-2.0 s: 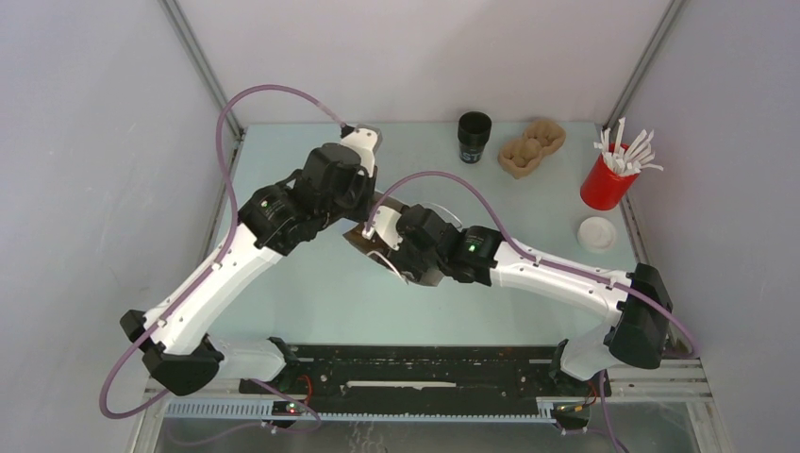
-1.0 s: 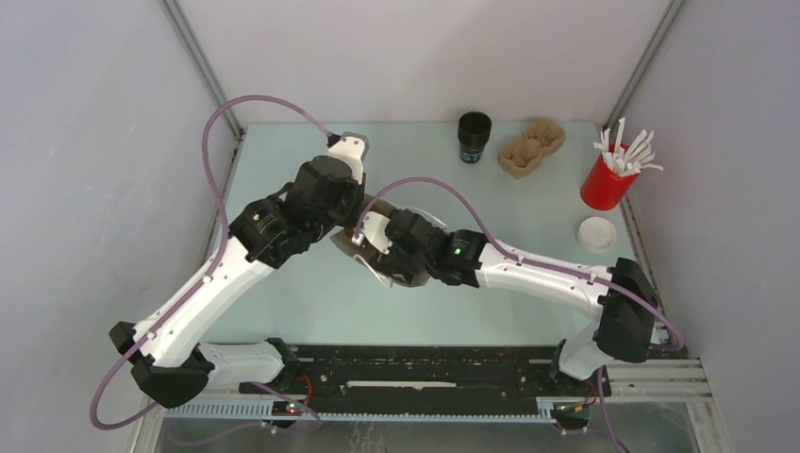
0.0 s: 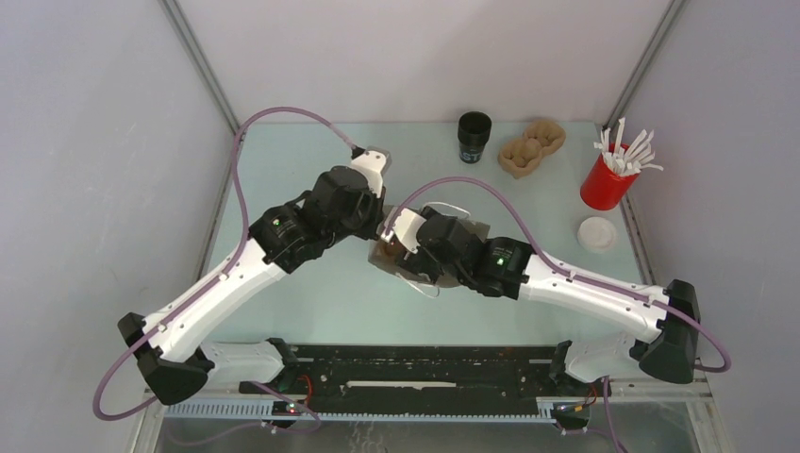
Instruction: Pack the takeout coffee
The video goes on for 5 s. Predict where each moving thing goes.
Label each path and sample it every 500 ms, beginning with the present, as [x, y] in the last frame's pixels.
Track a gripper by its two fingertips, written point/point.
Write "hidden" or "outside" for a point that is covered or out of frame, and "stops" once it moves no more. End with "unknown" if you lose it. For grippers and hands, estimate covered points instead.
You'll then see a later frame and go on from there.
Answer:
light blue paper bag: [426, 249] [421, 255] [419, 263] [418, 268] [418, 268] [416, 263] [414, 265] [413, 264] [414, 251] stops
robot's left gripper: [383, 215]/[383, 215] [376, 228]/[376, 228] [373, 235]/[373, 235] [373, 235]/[373, 235] [372, 235]/[372, 235] [373, 235]/[373, 235] [372, 235]/[372, 235] [369, 235]/[369, 235] [363, 231]/[363, 231] [359, 229]/[364, 230] [367, 235]/[368, 235]
robot's right gripper: [419, 258]/[435, 230] [416, 265]/[430, 237] [408, 274]/[422, 246] [421, 282]/[429, 252] [433, 279]/[439, 250] [431, 270]/[438, 241] [439, 275]/[445, 246] [441, 276]/[448, 247] [428, 259]/[441, 231] [422, 265]/[434, 236] [421, 271]/[433, 242]

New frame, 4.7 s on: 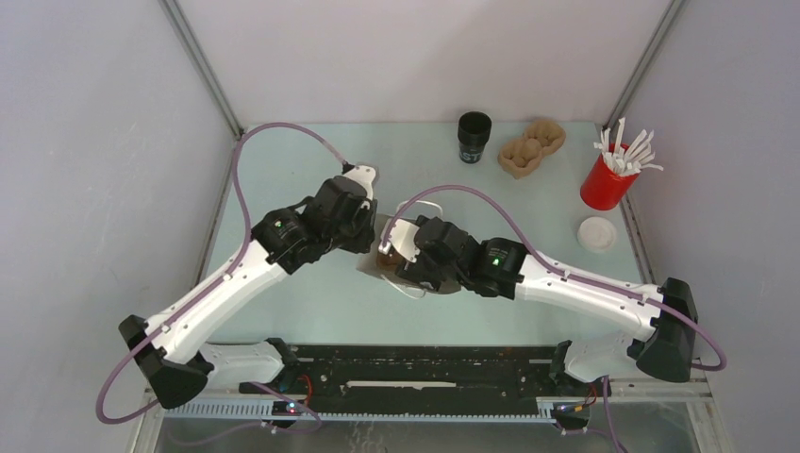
light blue paper bag: [411, 254] [406, 253] [409, 235] [413, 231] [414, 234] [415, 235] [416, 235] [417, 232] [420, 230] [421, 228] [415, 227]
brown cardboard cup carrier: [410, 259] [408, 257] [403, 231] [405, 230] [408, 234] [409, 235] stops
robot's left gripper: [363, 233]/[373, 236] [363, 231]/[363, 231] [363, 203]/[363, 203] [368, 212]/[368, 212] [368, 228]/[368, 228] [371, 230]/[371, 230] stops
robot's right gripper: [420, 269]/[432, 240] [422, 271]/[433, 242] [425, 257]/[438, 228] [416, 240]/[429, 212] [425, 244]/[438, 217] [429, 242]/[442, 216] [432, 244]/[444, 218] [432, 238]/[446, 213] [433, 240]/[447, 215] [433, 243]/[445, 218] [428, 243]/[439, 219]

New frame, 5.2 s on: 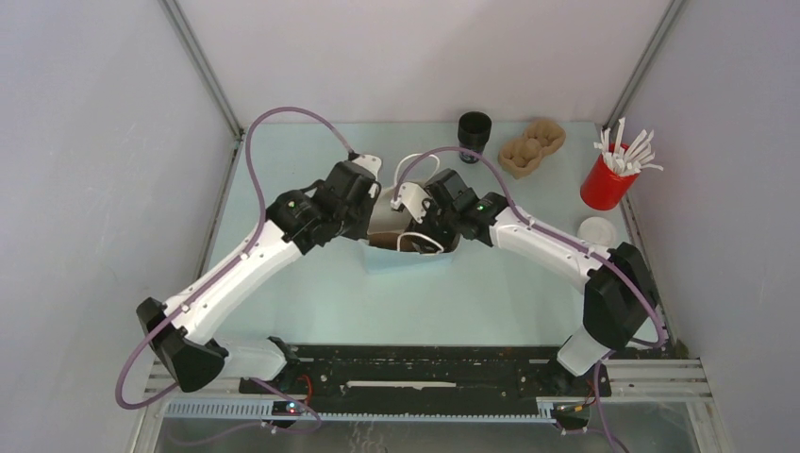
robot's left gripper: [362, 224]/[362, 224] [351, 206]/[360, 208] [354, 210]/[355, 211] stops
robot's right gripper: [424, 249]/[434, 224] [419, 252]/[429, 228] [417, 253]/[426, 229] [419, 262]/[427, 236] [416, 262]/[424, 236] [419, 261]/[428, 236] [414, 260]/[423, 236] [408, 257]/[418, 234] [412, 254]/[425, 229] [423, 261]/[438, 233] [409, 250]/[428, 223]

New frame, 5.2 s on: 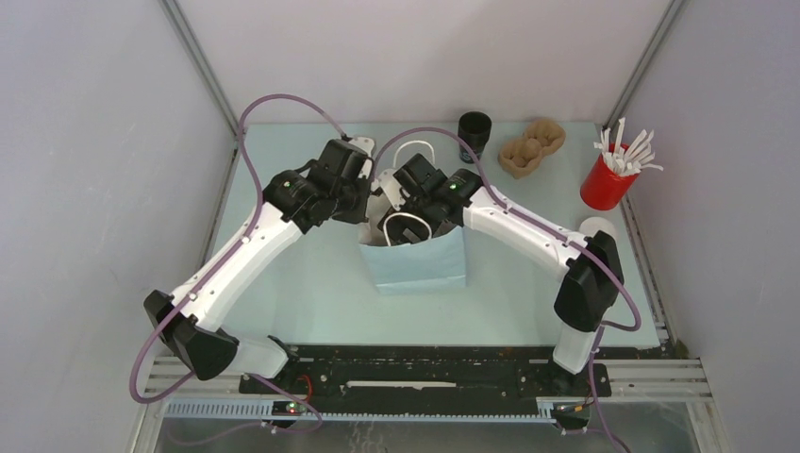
light blue paper bag: [412, 239] [415, 241] [416, 233] [414, 222] [410, 221] [408, 220] [409, 214] stops
robot's left gripper: [362, 212]/[362, 212] [362, 211]/[362, 211] [367, 204]/[367, 204] [367, 198]/[367, 198] [364, 201]/[364, 201] [355, 198]/[357, 199] [342, 184]/[361, 186] [308, 189]/[339, 191] [293, 194]/[326, 193] [287, 197]/[320, 195] [281, 200]/[315, 199]
robot's right gripper: [405, 249]/[424, 222] [410, 240]/[433, 212] [420, 218]/[453, 197] [388, 220]/[417, 201] [405, 223]/[431, 204] [490, 166]/[525, 160] [559, 148]/[593, 159] [601, 123]/[629, 131] [611, 116]/[631, 122] [617, 120]/[631, 124] [629, 113]/[629, 113]

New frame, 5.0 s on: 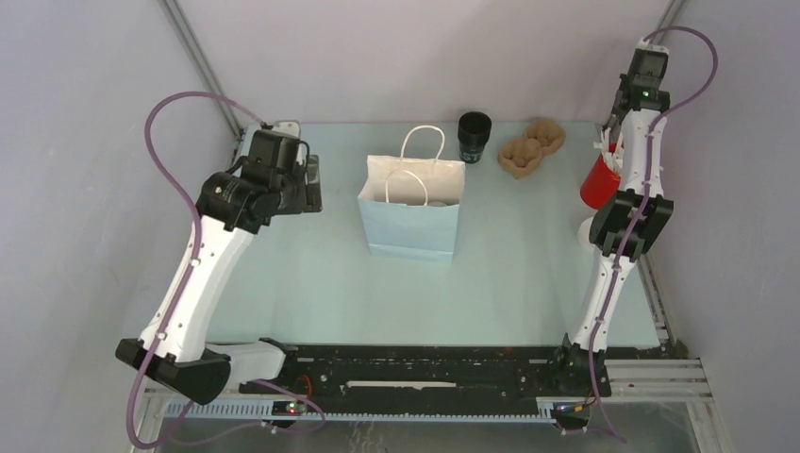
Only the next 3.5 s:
white wrapped straw: [616, 148] [624, 110] [563, 106] [429, 144] [382, 161] [376, 185] [375, 191] [375, 191]
robot's left gripper: [281, 200]/[314, 199] [278, 204]/[311, 202] [278, 214]/[312, 212] [285, 218]/[317, 217] [271, 229]/[304, 227] [268, 226]/[303, 223] [254, 184]/[300, 178] [199, 191]/[244, 189]
robot's right gripper: [629, 112]/[629, 112] [658, 47]/[658, 47] [581, 60]/[581, 60] [418, 100]/[418, 100] [375, 116]/[375, 116] [371, 129]/[400, 112] [526, 162]/[571, 152] [594, 193]/[639, 188]

